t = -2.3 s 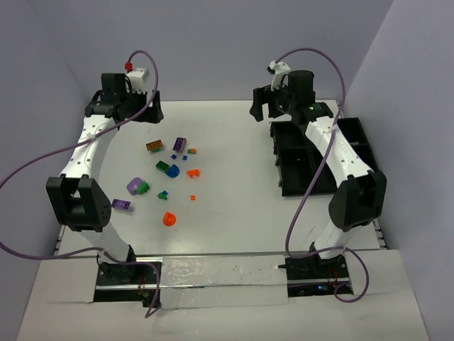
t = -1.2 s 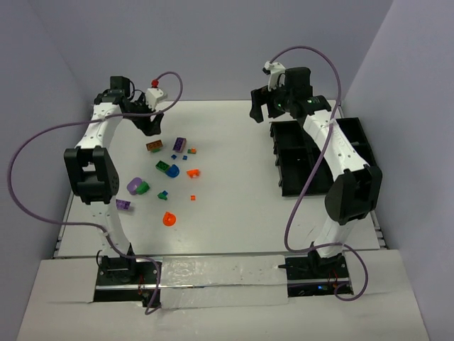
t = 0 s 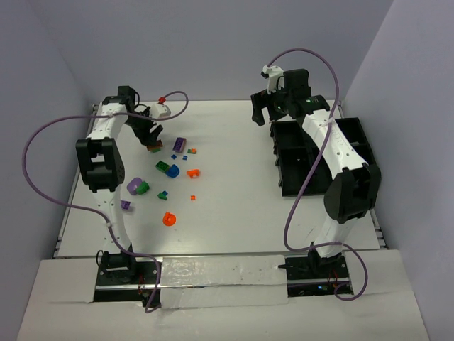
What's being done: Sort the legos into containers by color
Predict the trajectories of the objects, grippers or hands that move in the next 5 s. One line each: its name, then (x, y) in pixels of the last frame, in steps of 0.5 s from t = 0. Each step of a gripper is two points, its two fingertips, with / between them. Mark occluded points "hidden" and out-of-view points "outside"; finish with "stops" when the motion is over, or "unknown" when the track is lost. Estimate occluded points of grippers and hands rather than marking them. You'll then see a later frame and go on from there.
brown flat lego plate: (154, 145) (154, 145) (154, 144) (150, 155) (147, 163) (147, 163) (147, 163) (147, 162) (147, 162) (149, 157) (169, 128)
small green lego piece: (155, 149) (155, 149) (155, 148) (151, 158) (147, 166) (147, 166) (147, 166) (147, 166) (147, 166) (149, 161) (171, 132)
robot's left gripper: (150, 134)/(156, 145) (148, 138)/(154, 149) (152, 142)/(153, 145) (156, 140)/(157, 142) (161, 117)/(167, 121) (142, 146)/(148, 158) (147, 149)/(146, 163) (149, 158)/(146, 169) (148, 160)/(146, 166) (148, 160)/(146, 166) (167, 125)/(169, 131)
robot's right gripper: (253, 118)/(272, 109) (253, 119)/(272, 109) (253, 118)/(272, 109) (249, 117)/(268, 109) (237, 116)/(254, 109) (238, 121)/(255, 113) (242, 124)/(259, 115) (244, 124)/(261, 115) (244, 124)/(262, 115) (244, 124)/(261, 115) (236, 120)/(250, 111)

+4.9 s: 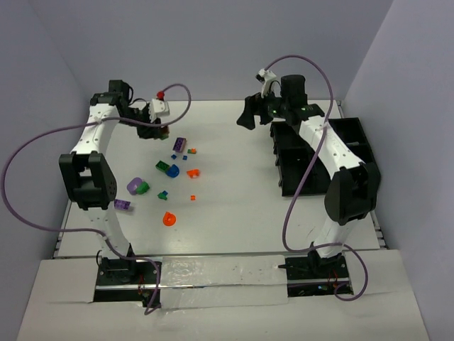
brown flat lego plate: (164, 131) (190, 118) (197, 120) (200, 121) (197, 119) (187, 113) (192, 114) (197, 115) (200, 116) (202, 116) (211, 120)
small green lego piece: (165, 135) (195, 120) (202, 122) (205, 124) (213, 122) (236, 114) hidden hidden hidden (345, 140) (348, 142)
robot's left gripper: (162, 130)/(163, 136) (191, 115)/(193, 119) (199, 118)/(200, 122) (201, 119)/(202, 123) (201, 119)/(202, 123) (187, 110)/(188, 114) (197, 111)/(201, 116) (196, 112)/(200, 116) (199, 116)/(203, 120) (200, 115)/(204, 119) (207, 120)/(210, 125)
robot's right gripper: (237, 122)/(253, 113) (220, 114)/(227, 104) (205, 126)/(209, 114) (201, 128)/(203, 119) (204, 125)/(204, 120) (245, 114)/(248, 111) (339, 110)/(347, 110) (345, 117)/(353, 117) (344, 126)/(353, 125) (344, 122)/(355, 121) (314, 107)/(334, 108)

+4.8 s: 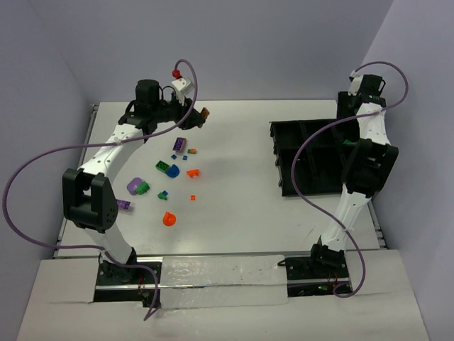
brown flat lego plate: (203, 117) (222, 124) (225, 126) (225, 126) (256, 118) (302, 112) (326, 118) (314, 124) (319, 130) (320, 136) (320, 138)
robot's left gripper: (202, 116)/(205, 120) (220, 123)/(223, 128) (223, 122)/(227, 128) (224, 123)/(228, 129) (220, 115)/(232, 133) (201, 111)/(217, 126) (197, 112)/(214, 126) (194, 113)/(211, 127) (191, 113)/(209, 126) (185, 112)/(203, 122) (182, 130)/(199, 136)
robot's right gripper: (336, 117)/(352, 117) (252, 92)/(267, 93) (230, 105)/(242, 108) (226, 123)/(232, 123) (234, 118)/(235, 118) (334, 114)/(337, 114) (327, 116)/(329, 116) (314, 121)/(317, 121) (313, 122)/(326, 120) (302, 118)/(320, 116) (297, 82)/(320, 83)

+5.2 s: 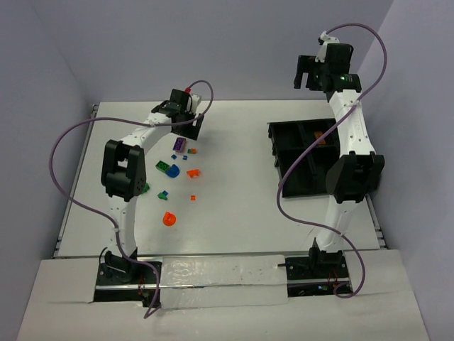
purple rectangular lego brick: (179, 144) (179, 144) (178, 144) (188, 120) (200, 114) (207, 117) (206, 118) (205, 116) (207, 114) stops
brown flat lego plate: (181, 146) (181, 146) (180, 145) (192, 119) (205, 114) (212, 117) (214, 118) (238, 116) (297, 112) (321, 114) (315, 121)
robot's left gripper: (178, 132)/(195, 138) (171, 139)/(186, 143) (173, 146)/(180, 147) (183, 125)/(189, 127) (202, 118)/(208, 124) (203, 118)/(208, 124) (204, 118)/(209, 124) (203, 115)/(208, 121) (203, 113)/(209, 119) stops
robot's right gripper: (295, 82)/(317, 83) (288, 87)/(310, 87) (284, 87)/(306, 87) (246, 93)/(261, 95) (217, 98)/(228, 102) (212, 112)/(218, 113) (214, 114)/(216, 114) (234, 110)/(236, 110) (330, 98)/(332, 98) (319, 115)/(321, 114) (313, 115)/(316, 115)

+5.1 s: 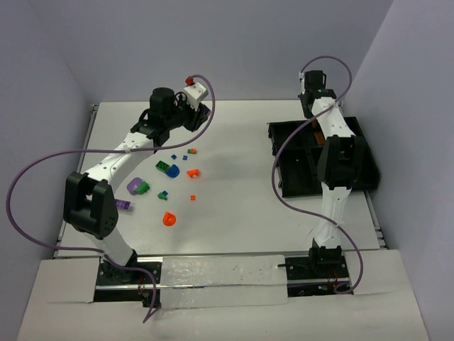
purple rectangular lego brick: (205, 112) (204, 111) (204, 109) (210, 112) (214, 115) (217, 117) (241, 115) (289, 113) (289, 124) (289, 132) (284, 135)
brown flat lego plate: (314, 122) (313, 130) (309, 141) (309, 141) hidden hidden hidden (309, 141) hidden hidden hidden
robot's left gripper: (201, 112)/(207, 117) (200, 112)/(206, 117) (200, 109)/(205, 113) (210, 111)/(216, 116) (217, 111)/(222, 117) (217, 112)/(222, 119) (203, 106)/(220, 122) (153, 117)/(175, 124) (134, 132)/(156, 136) (141, 158)/(157, 164) (154, 160)/(168, 167)
robot's right gripper: (313, 117)/(316, 116) (309, 119)/(319, 116) (304, 109)/(321, 105) (249, 83)/(265, 81) (218, 110)/(229, 111) (216, 116)/(221, 117) (233, 109)/(237, 110) (289, 110)/(294, 109) (287, 128)/(292, 126) (287, 131)/(295, 128) (281, 129)/(299, 123)

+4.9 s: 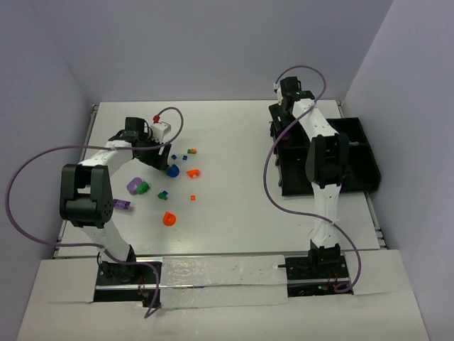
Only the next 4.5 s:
green rectangular lego brick: (162, 166) (162, 166) (167, 150) (185, 133) (199, 127) (202, 125) (278, 115) (340, 114) (345, 126) (345, 131)
robot's left gripper: (152, 159)/(167, 166) (158, 164)/(169, 170) (159, 153)/(167, 158) (190, 125)/(197, 135) (197, 116)/(205, 127) (198, 115)/(207, 126) (184, 105)/(204, 119) (174, 118)/(194, 127) (159, 117)/(179, 124) (149, 114)/(168, 120)
robot's right gripper: (281, 131)/(298, 125) (279, 108)/(301, 103) (258, 92)/(278, 91) (206, 107)/(218, 107) (197, 122)/(207, 121) (200, 124)/(202, 124) (277, 107)/(281, 107) (344, 113)/(351, 113) (344, 124)/(350, 124) (342, 130)/(347, 129)

